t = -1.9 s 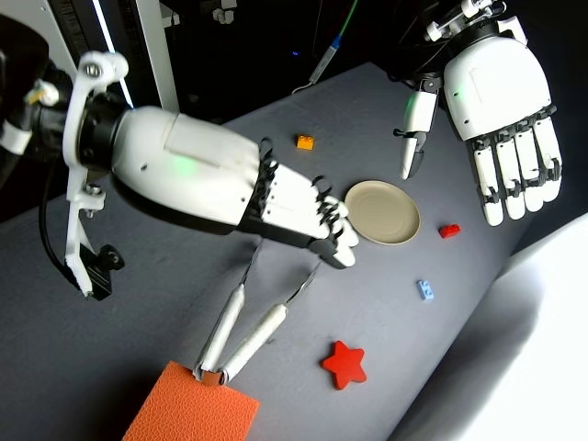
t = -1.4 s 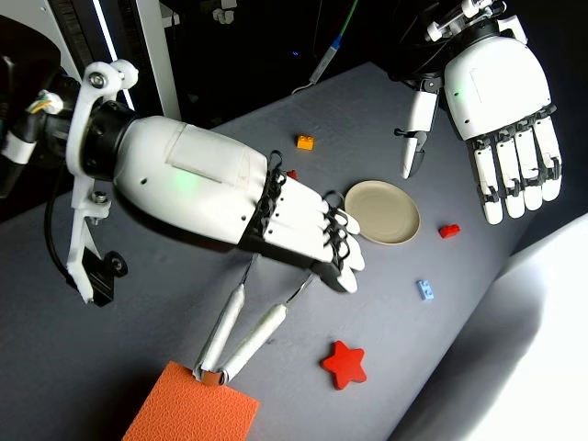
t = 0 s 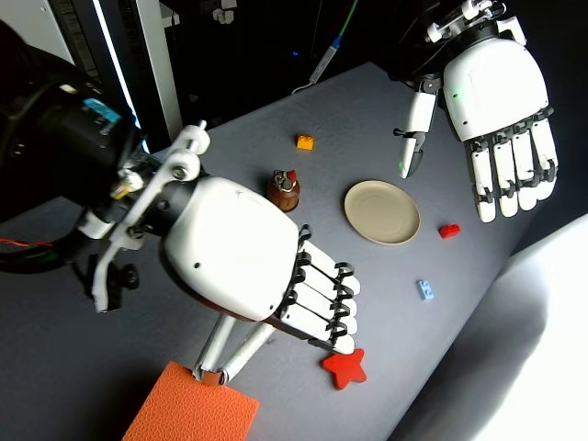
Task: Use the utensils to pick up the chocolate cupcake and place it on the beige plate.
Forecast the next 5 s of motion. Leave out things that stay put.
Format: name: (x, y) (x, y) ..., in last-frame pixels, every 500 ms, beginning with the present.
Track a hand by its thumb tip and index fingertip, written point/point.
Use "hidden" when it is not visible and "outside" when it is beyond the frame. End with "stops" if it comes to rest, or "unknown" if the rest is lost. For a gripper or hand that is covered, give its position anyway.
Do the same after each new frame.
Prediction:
left robot hand: (265, 237)/(355, 290) (261, 246)/(343, 308) (257, 255)/(331, 325) (251, 264)/(323, 332) (244, 272)/(317, 333) (236, 280)/(311, 333) (235, 282)/(311, 332) (237, 281)/(314, 330) (240, 279)/(317, 327) (237, 290)/(312, 333) (232, 298)/(310, 340)

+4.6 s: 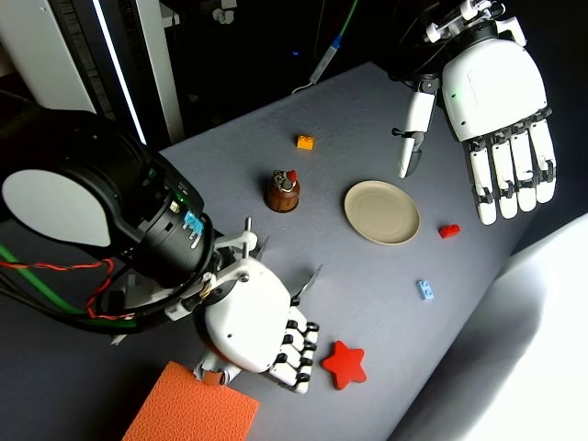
left robot hand: (235, 294)/(310, 335) (231, 300)/(310, 342) (231, 300)/(311, 342) (232, 300)/(312, 341) (232, 300)/(312, 341) (235, 300)/(301, 337) (237, 300)/(287, 328) (237, 299)/(285, 326) (236, 298)/(282, 324) (234, 296)/(281, 321) (235, 291)/(283, 315)

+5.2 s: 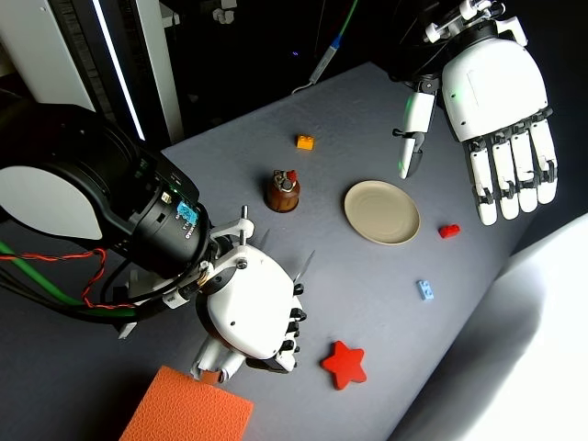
white-handled metal tongs: (248, 314) (253, 289) (258, 264) (265, 232) (267, 223) (268, 219) (267, 225) (266, 227) (266, 227) (272, 229) (281, 230)
left robot hand: (236, 289)/(284, 313) (241, 265)/(291, 287) (246, 241)/(299, 260) (253, 211)/(302, 229) (256, 203)/(299, 218) (258, 200)/(296, 214) (258, 206)/(294, 220) (258, 209)/(291, 222) (259, 209)/(290, 222) (265, 209)/(295, 223) (274, 209)/(305, 223)

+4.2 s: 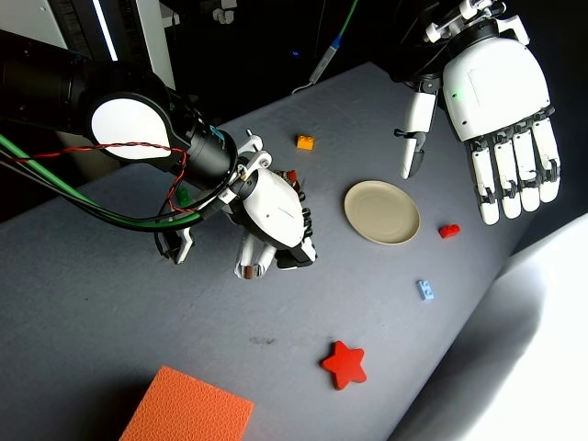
white-handled metal tongs: (266, 228) (276, 229) (285, 230) (309, 235) (356, 231) (387, 227) (387, 232) (385, 236) (380, 239) (375, 243) (375, 244)
left robot hand: (259, 209)/(289, 222) (268, 209)/(299, 223) (277, 209)/(309, 223) (301, 213)/(335, 227) (348, 208)/(381, 221) (379, 206)/(413, 216) (378, 211)/(411, 222) (376, 216)/(409, 226) (371, 219)/(405, 230) (366, 223)/(401, 233) (365, 225)/(401, 235)

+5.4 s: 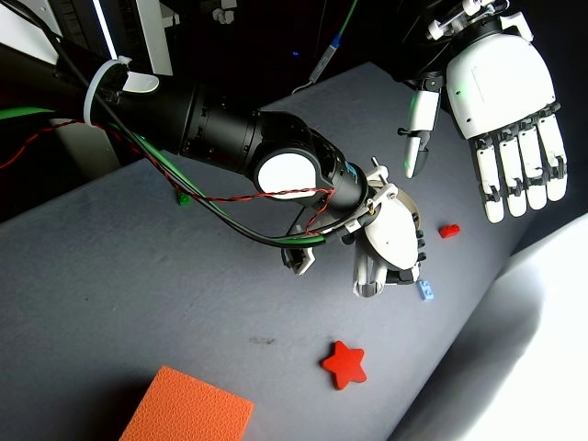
white-handled metal tongs: (375, 245) (375, 247) (375, 247) (376, 248) (379, 250) (367, 259) (329, 259) (291, 259) (278, 263) (275, 263) (272, 263)
left robot hand: (365, 226)/(401, 236) (364, 228)/(402, 239) (364, 228)/(403, 239) (364, 229)/(405, 241) (364, 229)/(411, 243) (352, 237)/(402, 253) (315, 235)/(368, 252) (278, 235)/(328, 251) (263, 239)/(314, 252) (256, 236)/(310, 251) (249, 214)/(326, 248)

